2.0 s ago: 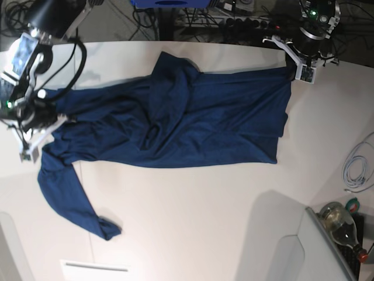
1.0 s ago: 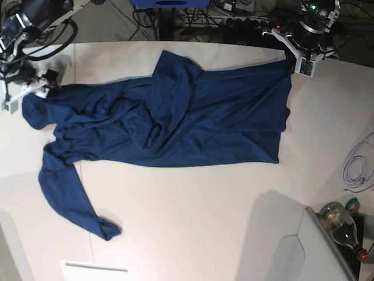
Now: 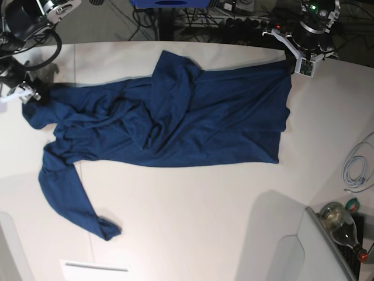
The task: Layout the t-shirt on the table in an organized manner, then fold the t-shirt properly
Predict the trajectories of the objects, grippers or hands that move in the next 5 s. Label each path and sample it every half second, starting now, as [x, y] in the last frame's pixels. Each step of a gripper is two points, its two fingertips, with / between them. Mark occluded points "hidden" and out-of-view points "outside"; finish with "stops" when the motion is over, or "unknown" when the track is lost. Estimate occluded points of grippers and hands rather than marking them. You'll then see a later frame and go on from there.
dark blue t-shirt: [157, 126] [154, 130] [151, 150] [141, 197] [129, 255] [139, 180] [140, 160] stops
robot's left gripper: [290, 70]/[289, 70] [292, 98]/[292, 98] [279, 158]/[278, 158] outside [257, 250]/[257, 250] [269, 130]/[269, 130] [273, 100]/[272, 100] [280, 105]/[268, 101] [276, 129]/[270, 128] [248, 124]/[248, 124] [252, 140]/[252, 140]
robot's right gripper: [45, 103]/[38, 94] [14, 107]/[13, 106] [28, 155]/[28, 154] outside outside [40, 122]/[39, 122] [34, 97]/[33, 97] [23, 104]/[7, 100] [18, 132]/[6, 128] [23, 118]/[23, 118] [16, 131]/[16, 131]

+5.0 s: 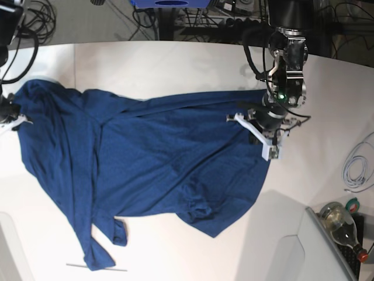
dark blue t-shirt: [140, 159] [141, 158] [141, 158] [141, 158] [143, 156] [144, 154] [158, 146] [156, 138] [154, 138] [153, 141] [151, 156]
robot's left gripper: [252, 140]/[252, 140] [297, 90]/[297, 90] [284, 79]/[272, 83] [269, 95]/[261, 98] [274, 94]/[274, 95] [274, 88]/[274, 88] [303, 93]/[302, 93] [296, 108]/[295, 108] [271, 119]/[271, 119] [295, 96]/[295, 96] [282, 187]/[281, 187]
robot's right gripper: [16, 131]/[16, 131] [24, 120]/[24, 120] [26, 118]/[26, 118] [26, 118]/[26, 118] [17, 111]/outside [29, 100]/[21, 93] [7, 108]/[6, 108] [10, 118]/[9, 117] [25, 120]/[25, 120] [11, 97]/[10, 97] [13, 175]/[13, 175]

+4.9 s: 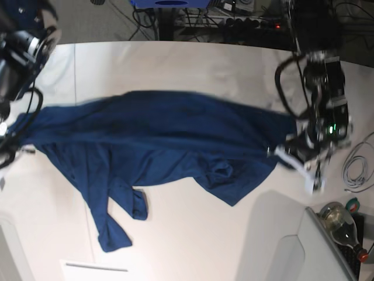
dark blue t-shirt: [152, 146] [147, 193] [141, 239] [148, 172] [152, 153] [154, 144] [154, 142] [154, 142] [154, 141] [153, 130] [152, 119]
robot's left gripper: [288, 162]/[288, 162] outside outside [292, 144]/[291, 144] [293, 98]/[292, 98] [290, 78]/[290, 78] [329, 77]/[303, 82] [299, 117]/[299, 117] [266, 116]/[266, 116] [278, 115]/[278, 115] [255, 172]/[242, 159]
robot's right gripper: [15, 151]/[14, 151] outside outside [24, 121]/[24, 120] [21, 94]/[21, 93] [26, 83]/[25, 83] [17, 92]/outside [38, 116]/[33, 116] [39, 103]/[39, 103] [28, 101]/[28, 101] [33, 104]/[33, 104]

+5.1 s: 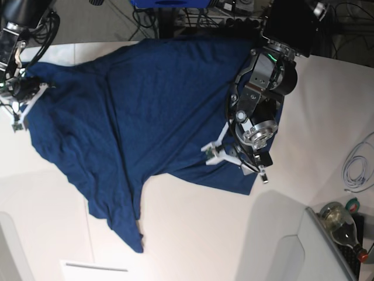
dark blue t-shirt: [152, 119] [153, 119] [153, 119] [153, 119] [153, 119] [154, 119] [155, 124] [163, 139] [175, 155] [185, 164] [188, 164]
robot's left gripper: [250, 165]/[242, 148] [259, 159]/[256, 142] [238, 147]/[235, 138] [247, 152]/[242, 136] [246, 147]/[244, 142] [247, 156]/[247, 155] [246, 191]/[245, 191] [258, 232]/[258, 231] outside outside [202, 279]/[202, 279]
robot's right gripper: [33, 103]/[33, 103] [34, 100]/[33, 100] [33, 102]/[33, 102] [33, 102]/[33, 102] [33, 104]/[33, 104] [33, 104]/[33, 104] [33, 104]/[33, 104] [33, 106]/[33, 106] [32, 111]/[32, 111] [34, 113]/[33, 113] [92, 128]/[92, 129]

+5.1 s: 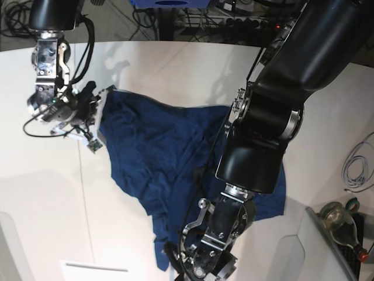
dark blue t-shirt: [188, 164] [188, 164] [188, 164] [188, 164] [188, 164] [182, 163] [175, 161] [174, 163] stops
robot's left gripper: outside [197, 256]/[196, 256] [210, 267]/[209, 267] [228, 267]/[227, 267] [222, 266]/[221, 266] [222, 266]/[222, 265] outside outside/[200, 274] [276, 220]/[273, 219] [284, 182]/[272, 179] [275, 169]/[264, 165]
robot's right gripper: [101, 123]/[101, 124] [73, 99]/[72, 100] [113, 149]/[113, 149] [85, 128]/[84, 128] [118, 137]/[118, 137] [86, 124]/[86, 124] [82, 117]/[82, 117] stops

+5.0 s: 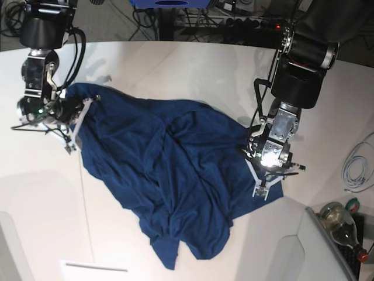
dark blue t-shirt: [174, 164] [174, 164] [174, 164] [174, 164] [173, 164] [169, 164] [168, 164] [168, 164] [168, 164] [165, 162] [164, 162]
robot's left gripper: [275, 169]/[264, 165] [262, 173]/[262, 173] [285, 171]/[267, 171] [276, 165]/[276, 165] [272, 185]/[271, 185] [236, 208]/[235, 207] [234, 215]/[216, 210] [266, 188]/[266, 188] [262, 199]/[262, 199] [265, 202]/[265, 202] [335, 106]/[335, 106]
robot's right gripper: [83, 116]/[83, 116] [83, 116]/[83, 116] [84, 116]/[83, 116] [84, 116]/[83, 116] [84, 116]/[83, 116] [84, 116]/[83, 116] [83, 116]/[83, 116] [83, 116]/[83, 116] [83, 115]/[83, 116] [80, 111]/[76, 113] [209, 136]/[208, 137]

